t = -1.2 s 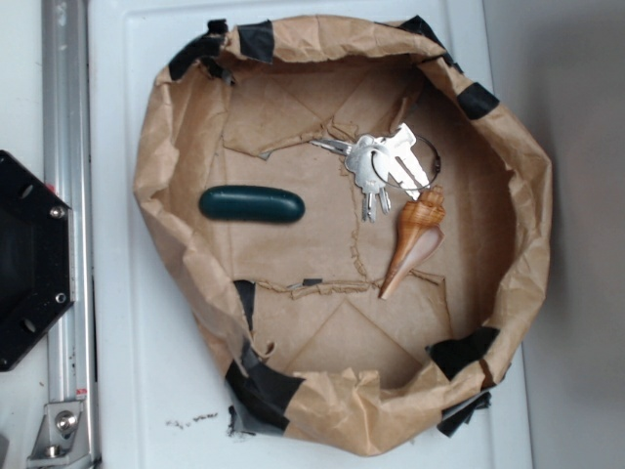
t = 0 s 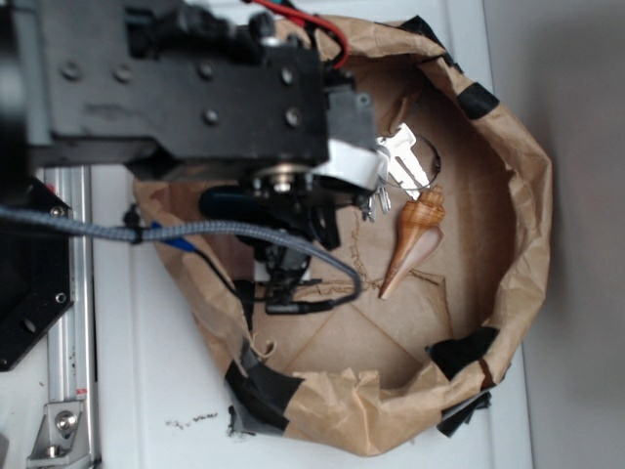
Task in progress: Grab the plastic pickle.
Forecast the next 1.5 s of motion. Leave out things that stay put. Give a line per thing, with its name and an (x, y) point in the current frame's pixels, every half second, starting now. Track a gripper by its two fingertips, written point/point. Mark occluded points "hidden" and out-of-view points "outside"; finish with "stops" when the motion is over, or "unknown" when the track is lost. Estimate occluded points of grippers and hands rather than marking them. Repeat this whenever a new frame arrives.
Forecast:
dark green plastic pickle: (252, 204) (261, 172) (261, 151) (286, 125)
black robot gripper: (280, 266)/(285, 142) (258, 197)/(269, 145) (252, 169)/(263, 132) (272, 149)/(285, 99)

